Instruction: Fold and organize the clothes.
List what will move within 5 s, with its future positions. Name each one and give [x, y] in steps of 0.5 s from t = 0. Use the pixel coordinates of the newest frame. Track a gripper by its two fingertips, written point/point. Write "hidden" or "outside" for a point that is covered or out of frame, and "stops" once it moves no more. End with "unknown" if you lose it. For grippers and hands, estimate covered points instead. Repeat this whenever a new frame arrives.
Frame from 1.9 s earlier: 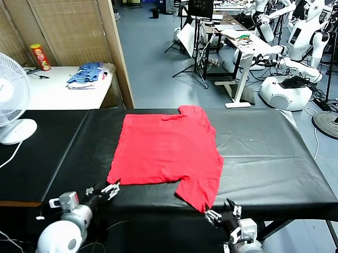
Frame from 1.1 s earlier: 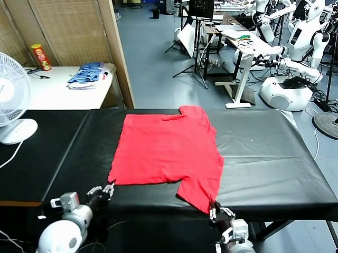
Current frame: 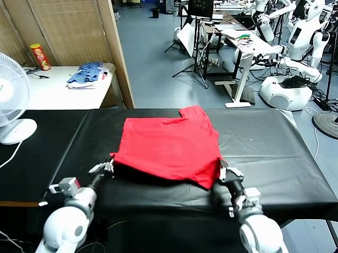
red T-shirt: [172, 148] [171, 141] [171, 140] [171, 140] [171, 140] [171, 146] [172, 155] [172, 162] stops
robot's left gripper: [114, 155]/[116, 154] [113, 150]/[115, 150] [112, 150]/[119, 150] [110, 161]/[128, 160] [115, 166]/[128, 163] [117, 168]/[119, 167] [117, 183]/[119, 183] [114, 186]/[116, 187] [98, 186]/[119, 189] [102, 144]/[121, 143] [112, 136]/[129, 135]
robot's right gripper: [217, 150]/[216, 150] [216, 140]/[214, 141] [221, 147]/[206, 150] [223, 162]/[208, 167] [215, 169]/[214, 169] [222, 170]/[220, 171] [228, 186]/[227, 187] [233, 195]/[222, 198] [243, 166]/[222, 170] [228, 130]/[210, 132] [215, 121]/[199, 123]

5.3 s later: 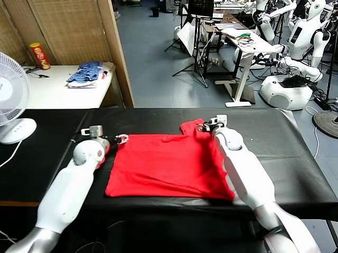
red T-shirt: [171, 164] [171, 164] [169, 165] [168, 166] [168, 172] stops
robot's left gripper: [114, 137]/[129, 135] [124, 136]/[126, 136] [121, 134]/[122, 134] [114, 141]/[116, 141] [115, 158]/[116, 158] [114, 170]/[121, 171] [107, 157]/[125, 158] [115, 158]/[125, 157] [115, 154]/[116, 154] [102, 150]/[119, 150] [105, 165]/[123, 163]
robot's right gripper: [212, 124]/[197, 125] [204, 126]/[203, 126] [207, 118]/[206, 118] [221, 136]/[219, 136] [222, 157]/[220, 157] [228, 159]/[217, 162] [231, 144]/[213, 147] [216, 151]/[209, 152] [214, 150]/[211, 150] [228, 150]/[210, 151] [226, 149]/[207, 151]

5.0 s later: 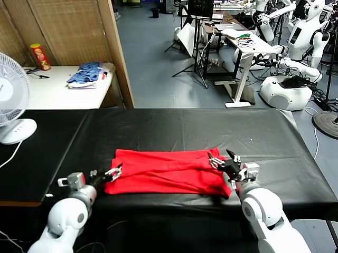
red T-shirt: [167, 172] [153, 170] [139, 169] [131, 167] [146, 166] [148, 167] [148, 168] [149, 168] [149, 168] [148, 168] [140, 166]
robot's left gripper: [105, 165]/[123, 163] [117, 172]/[121, 171] [94, 160]/[96, 161] [89, 155]/[91, 155] [146, 155]/[148, 155] [158, 154]/[159, 154] [152, 153]/[168, 151] [122, 158]/[140, 156] [116, 161]/[132, 156] [120, 165]/[129, 159] [120, 161]/[121, 160]
robot's right gripper: [226, 149]/[207, 151] [226, 148]/[207, 150] [228, 146]/[208, 148] [229, 149]/[209, 151] [231, 150]/[211, 151] [227, 151]/[208, 153] [209, 148]/[190, 152] [179, 151]/[162, 160] [185, 149]/[167, 158] [191, 141]/[171, 147] [203, 143]/[182, 148]

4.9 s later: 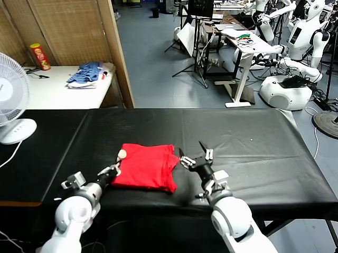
red T-shirt: [146, 167] [115, 159] [83, 152] [113, 160] [133, 167] [137, 165] [151, 162] stops
robot's left gripper: [121, 162]/[123, 161] [95, 151]/[97, 151] [67, 132]/[69, 133] [134, 156]/[135, 156] [143, 150]/[162, 156] [134, 154]/[155, 158] [127, 161]/[148, 164] [111, 170]/[133, 171] [102, 189]/[124, 189] [106, 202]/[129, 204] [104, 205]/[127, 206]
robot's right gripper: [199, 141]/[178, 147] [216, 149]/[195, 153] [219, 150]/[198, 154] [216, 154]/[196, 159] [187, 169]/[169, 175] [169, 169]/[155, 173] [177, 159]/[175, 160] [207, 153]/[188, 162] [243, 181]/[219, 184] [249, 209]/[223, 209] [247, 212]/[222, 213]

